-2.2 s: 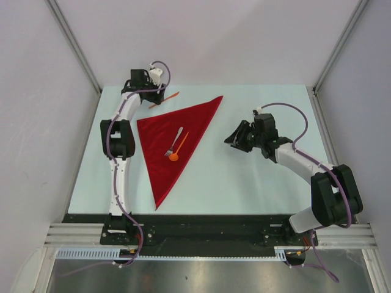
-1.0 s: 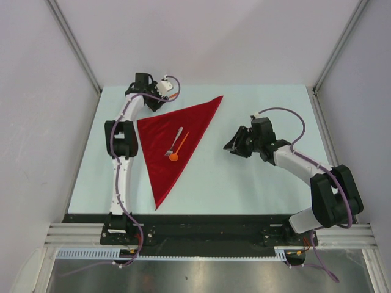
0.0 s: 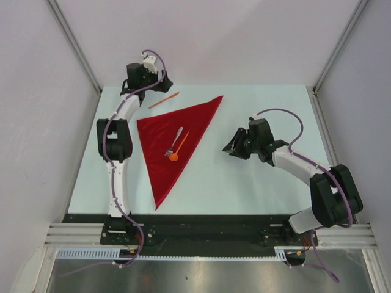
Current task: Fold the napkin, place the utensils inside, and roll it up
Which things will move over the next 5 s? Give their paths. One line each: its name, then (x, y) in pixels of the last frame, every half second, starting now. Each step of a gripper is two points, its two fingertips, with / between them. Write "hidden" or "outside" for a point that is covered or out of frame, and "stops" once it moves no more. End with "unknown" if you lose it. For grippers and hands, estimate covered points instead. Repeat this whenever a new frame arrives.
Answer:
orange plastic knife: (164, 100) (164, 100) hidden (163, 100) hidden (148, 96) stops
robot's left gripper: (158, 79)/(172, 83) (166, 86)/(177, 80) (172, 95)/(183, 87) (170, 97)/(178, 86) (154, 99)/(160, 86) (141, 103)/(146, 90) (140, 88)/(151, 79) (132, 83)/(148, 83) (133, 97)/(148, 99) stops
robot's right gripper: (224, 150)/(229, 153) (221, 152)/(227, 155) (219, 152)/(225, 155) (221, 151)/(227, 154) (221, 150)/(227, 153) (220, 151)/(226, 154) (219, 152)/(224, 155) (218, 152)/(224, 155) (216, 153)/(222, 156) (212, 145)/(218, 148) (212, 145)/(218, 148)

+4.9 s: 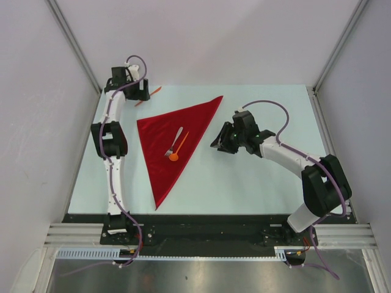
orange plastic knife: (148, 96) (148, 96) (148, 96) (148, 96) (148, 96) (149, 96) (149, 100) (151, 109) stops
robot's left gripper: (134, 96)/(149, 98) (133, 97)/(148, 98) (140, 97)/(148, 98) (142, 97)/(153, 89) (147, 85)/(156, 74) (147, 94)/(154, 81) (148, 100)/(153, 86) (147, 107)/(155, 94) (136, 78)/(152, 80) (142, 106)/(153, 112) (143, 108)/(152, 114)
robot's right gripper: (212, 145)/(218, 148) (216, 144)/(221, 147) (215, 144)/(221, 147) (215, 143)/(221, 146) (219, 140)/(225, 143) (220, 141)/(226, 145) (223, 144)/(229, 147) (226, 144)/(231, 148) stops

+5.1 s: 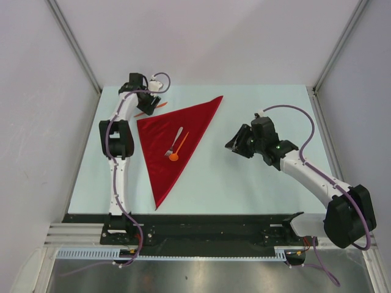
orange plastic knife: (151, 109) (152, 110) (151, 111) (149, 108) (147, 95) (178, 128) (187, 141) stops
robot's left gripper: (144, 108)/(152, 114) (148, 110)/(152, 113) (150, 113)/(150, 113) (147, 111)/(147, 111) (146, 96)/(146, 96) (175, 117)/(175, 117) (191, 135)/(191, 135) (188, 134)/(196, 135) (186, 144)/(192, 145) (186, 143)/(192, 144) (181, 120)/(198, 125)
robot's right gripper: (226, 146)/(232, 149) (223, 148)/(229, 151) (220, 148)/(226, 151) (220, 149)/(226, 152) (220, 147)/(226, 151) (220, 146)/(227, 149) (223, 142)/(229, 145) (230, 150)/(236, 152) (232, 157)/(238, 159) (232, 158)/(239, 161) (228, 131)/(234, 134)

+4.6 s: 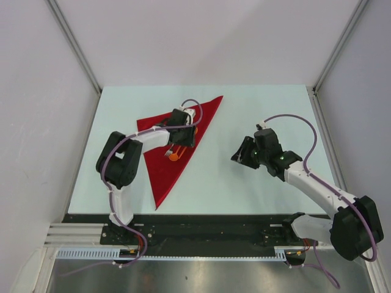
red cloth napkin: (172, 142) (172, 142) (172, 142) (172, 142) (172, 142) (172, 142) (172, 142) (170, 145) (167, 149) stops
robot's left gripper: (187, 143)/(194, 144) (176, 114)/(194, 120) (161, 125)/(178, 128) (164, 125)/(179, 128) (165, 125)/(180, 128) (165, 124)/(179, 126) (165, 124)/(178, 127) (163, 123)/(178, 125) (161, 120)/(176, 123) stops
robot's right gripper: (232, 158)/(239, 161) (227, 121)/(233, 124) (222, 108)/(226, 111) (220, 99)/(223, 103) (219, 98)/(222, 101) (220, 99)/(221, 100) (219, 98)/(219, 98) (198, 101)/(198, 101) (181, 137)/(181, 137) (179, 143)/(179, 143) (174, 150)/(175, 151)

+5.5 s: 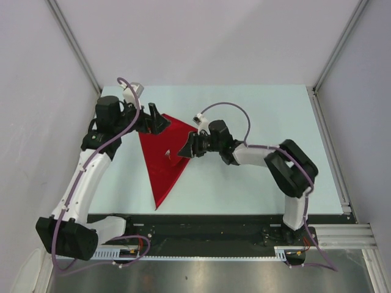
red cloth napkin: (167, 151) (167, 151) (167, 151) (167, 151) (167, 151) (167, 151) (168, 145) (169, 139) stops
robot's left gripper: (153, 118)/(169, 121) (144, 117)/(162, 120) (144, 117)/(162, 120) stops
robot's right gripper: (178, 155)/(182, 153) (167, 196)/(171, 188) (165, 204)/(168, 194) (161, 212)/(162, 201) (156, 211)/(156, 203) (156, 207)/(156, 207) (160, 173)/(160, 173) (183, 129)/(183, 129) (195, 130)/(195, 130) (197, 130)/(197, 130) (200, 126)/(208, 123)

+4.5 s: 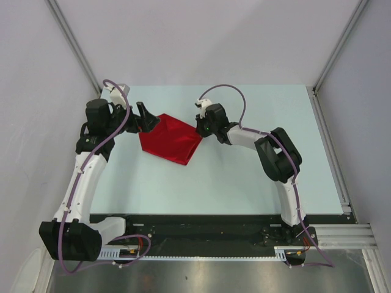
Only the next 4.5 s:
red cloth napkin: (169, 137) (169, 137) (169, 137) (169, 138) (174, 141) (187, 148) (200, 155) (208, 159) stops
robot's left gripper: (141, 118)/(158, 119) (142, 118)/(159, 119) (143, 118)/(159, 119) (143, 118)/(159, 119) (144, 118)/(160, 119) (156, 151)/(171, 150) (172, 172)/(183, 169) (175, 182)/(184, 179) (177, 180)/(184, 178) (180, 180)/(183, 179)
robot's right gripper: (197, 130)/(197, 130) (200, 126)/(208, 123) (197, 130)/(204, 129) (198, 131)/(201, 131) (205, 139)/(205, 139) (218, 164)/(218, 164) (227, 180)/(227, 180) (227, 184)/(227, 184) stops

